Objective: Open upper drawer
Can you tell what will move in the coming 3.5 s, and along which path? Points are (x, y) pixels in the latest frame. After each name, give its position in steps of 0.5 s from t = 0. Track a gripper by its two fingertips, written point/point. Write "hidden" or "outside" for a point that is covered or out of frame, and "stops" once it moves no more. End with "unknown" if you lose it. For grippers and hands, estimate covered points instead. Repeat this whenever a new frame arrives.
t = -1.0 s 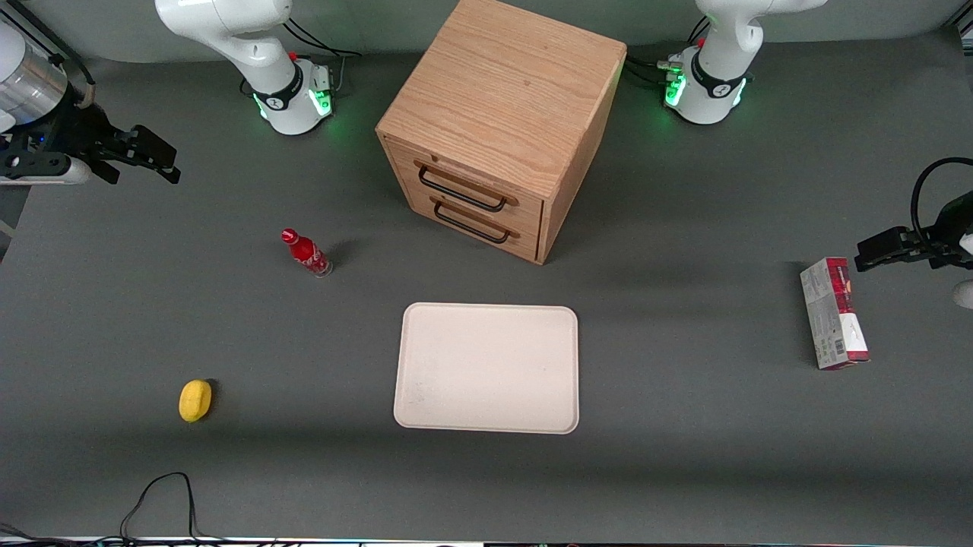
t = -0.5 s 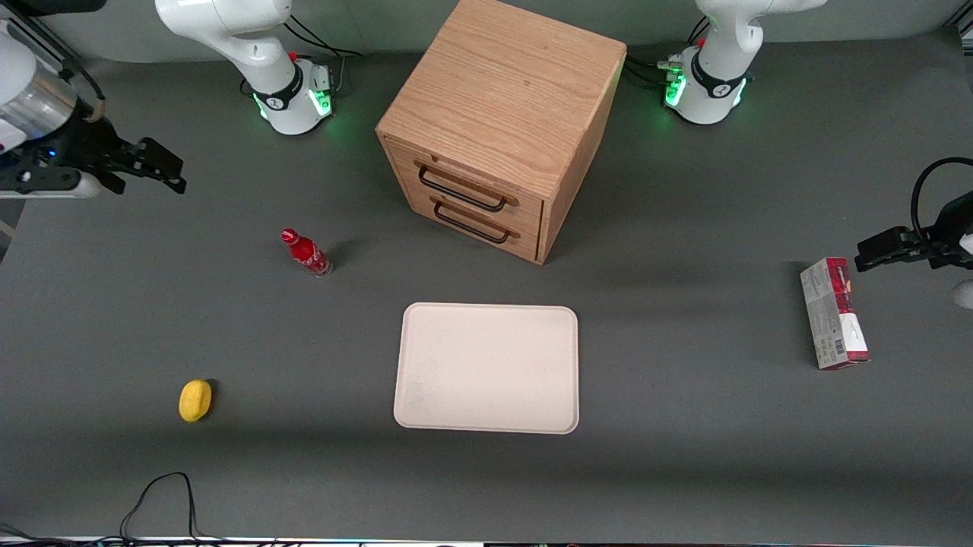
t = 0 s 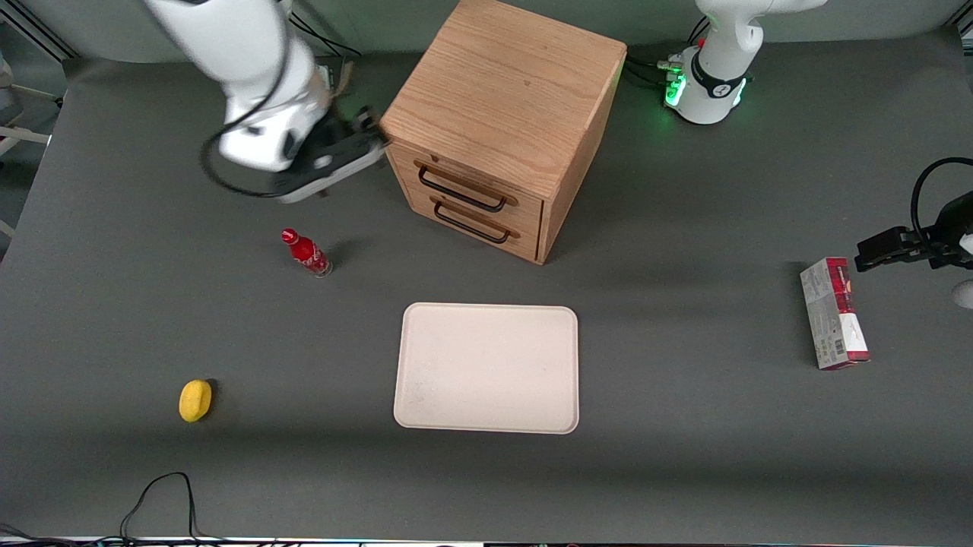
upper wooden drawer with black handle: (485, 141) (485, 141) (485, 141) (485, 141) (467, 176) (439, 229) (435, 237) (435, 237)
gripper: (326, 191)/(379, 164) (420, 187)/(449, 140) (445, 227)/(469, 185) (441, 234)/(464, 194) (420, 271)/(441, 229) (367, 338)/(391, 295) (358, 347)/(385, 301) (212, 316)/(254, 274)

